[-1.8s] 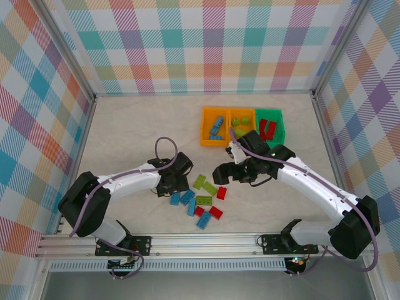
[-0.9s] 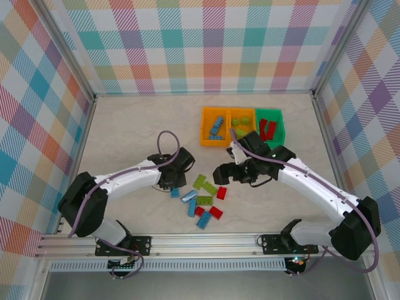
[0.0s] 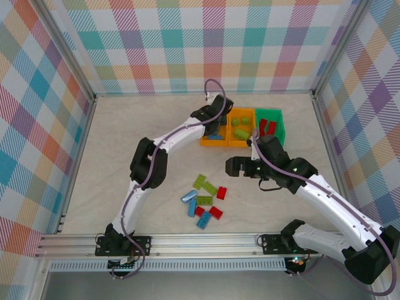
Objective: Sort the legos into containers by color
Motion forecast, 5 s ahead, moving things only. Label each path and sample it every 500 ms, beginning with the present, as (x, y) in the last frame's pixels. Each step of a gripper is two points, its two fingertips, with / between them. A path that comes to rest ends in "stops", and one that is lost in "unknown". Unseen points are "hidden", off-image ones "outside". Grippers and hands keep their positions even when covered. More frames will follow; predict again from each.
red lego brick: (221, 193) (221, 193) (221, 193) (222, 193) (223, 193) hidden (266, 125) (268, 122) stops
green lego brick: (209, 188) (209, 188) (209, 188) (209, 188) (209, 188) (209, 188) (209, 188) (209, 188) (209, 188) (210, 188) (220, 180)
robot's left gripper: (209, 114)/(220, 114) (189, 119)/(204, 119) (149, 156)/(170, 173) (167, 180)/(174, 206) (170, 183)/(175, 210) (168, 175)/(177, 201) (165, 169)/(178, 193) (158, 151)/(180, 163) (169, 158)/(191, 162) (176, 175)/(186, 198) (176, 182)/(181, 208)
robot's right gripper: (228, 166)/(249, 166) (225, 167)/(246, 167) (217, 181)/(238, 184) (216, 192)/(228, 195) (222, 186)/(229, 188) (265, 137)/(272, 140) (263, 116)/(274, 121) (251, 120)/(268, 128) (212, 183)/(231, 180) (204, 188)/(219, 183) (214, 184)/(221, 183)

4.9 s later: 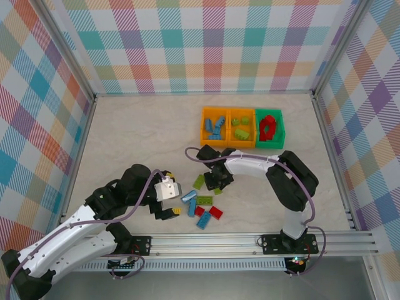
blue lego brick: (189, 196) (189, 196) (189, 196) (189, 196) (189, 196) (189, 196) (189, 196) hidden hidden hidden (216, 133)
green lego brick: (216, 187) (237, 152) (242, 130) (243, 124) stops
robot's left gripper: (176, 182)/(180, 208) (178, 180)/(183, 206) (175, 172)/(184, 196) (175, 172)/(185, 195) (170, 166)/(188, 181) (176, 184)/(196, 189) (184, 191)/(197, 194) (186, 192)/(194, 194) (186, 183)/(192, 185) (212, 124)/(218, 125) (214, 113)/(224, 116)
robot's right gripper: (212, 186)/(220, 183) (232, 156)/(238, 157) (242, 112)/(248, 114) (238, 115)/(250, 118) (231, 135)/(248, 138) (215, 180)/(231, 183) (215, 179)/(232, 183) (215, 179)/(232, 182) (215, 179)/(232, 183) (219, 174)/(237, 177) (220, 172)/(238, 176)

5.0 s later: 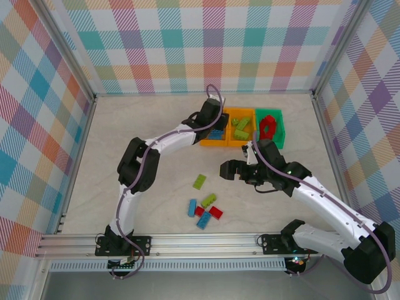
green lego brick: (199, 182) (199, 182) (199, 182) hidden hidden hidden hidden hidden hidden (236, 125) (236, 125)
robot's left gripper: (214, 113)/(224, 116) (192, 127)/(204, 136) (161, 173)/(172, 199) (166, 181)/(171, 208) (168, 184)/(171, 211) (168, 185)/(171, 212) (170, 184)/(173, 211) (171, 181)/(177, 207) (176, 176)/(196, 181) (181, 202)/(197, 201) (186, 206)/(192, 205)
robot's right gripper: (220, 172)/(238, 176) (214, 174)/(233, 177) (192, 177)/(214, 179) (192, 184)/(210, 185) (203, 185)/(210, 186) (224, 152)/(232, 153) (236, 125)/(247, 127) (235, 124)/(248, 127) (225, 159)/(236, 161) (219, 170)/(231, 170) (220, 170)/(231, 171)

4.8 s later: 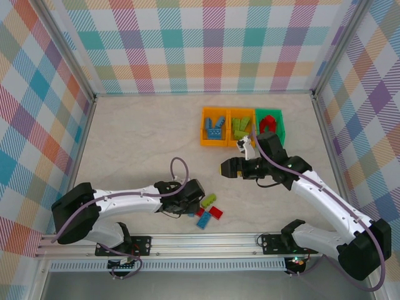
blue lego brick: (192, 208) (191, 204) hidden hidden hidden (214, 123) stops
green lego brick: (209, 200) (209, 200) (209, 200) (209, 200) (209, 200) (209, 200) (208, 200) (208, 201) (210, 193) (228, 154) (241, 131)
robot's left gripper: (184, 206)/(195, 206) (186, 201)/(190, 201) (197, 140)/(201, 139) (214, 111)/(221, 111) (210, 117)/(218, 117) (182, 147)/(192, 156) (178, 184)/(179, 212) (180, 190)/(177, 217) (181, 193)/(177, 220) (183, 192)/(179, 220) (183, 191)/(180, 218)
robot's right gripper: (220, 170)/(231, 171) (219, 171)/(231, 172) (219, 177)/(230, 178) (222, 175)/(235, 176) (224, 173)/(238, 174) (212, 177)/(227, 181) (203, 190)/(218, 197) (205, 196)/(217, 203) (207, 194)/(211, 196) (231, 146)/(234, 148) (244, 119)/(252, 121)

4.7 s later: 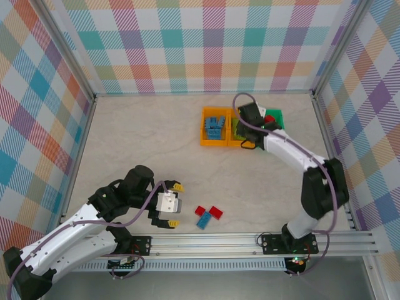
red lego brick: (216, 212) (216, 212) (216, 212) (216, 212) (216, 212) hidden hidden hidden hidden (269, 129) (268, 128)
robot's left gripper: (183, 192)/(179, 220) (182, 188)/(181, 215) (182, 175)/(190, 199) (183, 187)/(201, 188) (185, 206)/(198, 201) (166, 190)/(183, 188) (165, 185)/(184, 196) (177, 194)/(189, 215) (208, 198)/(214, 221) (205, 191)/(218, 208) (183, 186)/(202, 188)
robot's right gripper: (244, 127)/(248, 129) (241, 117)/(251, 120) (230, 134)/(246, 137) (225, 175)/(241, 177) (226, 182)/(243, 185) (216, 219)/(233, 212) (213, 218)/(221, 214) (218, 203)/(224, 201) (259, 147)/(265, 150) (267, 120)/(275, 124) (259, 126)/(271, 132)

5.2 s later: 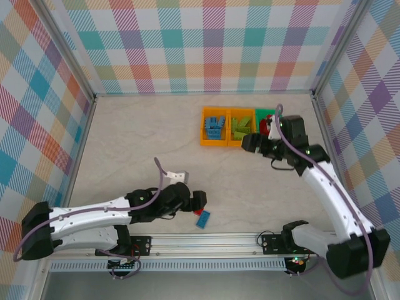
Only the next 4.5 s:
blue lego brick: (203, 219) hidden hidden hidden hidden (199, 169) (208, 148) (218, 127) (220, 123) (220, 123)
robot's left gripper: (184, 196)/(203, 197) (193, 216)/(213, 224) (200, 217)/(208, 220) (198, 217)/(208, 221) (202, 214)/(208, 217) (193, 162)/(199, 163) (212, 114)/(219, 113) (208, 118)/(219, 118) (166, 131)/(185, 139) (155, 184)/(164, 211)
robot's right gripper: (244, 142)/(259, 146) (245, 171)/(264, 177) (245, 171)/(263, 177) (244, 171)/(263, 177) (239, 176)/(256, 181) (230, 184)/(246, 187) (229, 176)/(246, 179) (233, 173)/(251, 177) (216, 194)/(237, 188) (194, 215)/(209, 203)

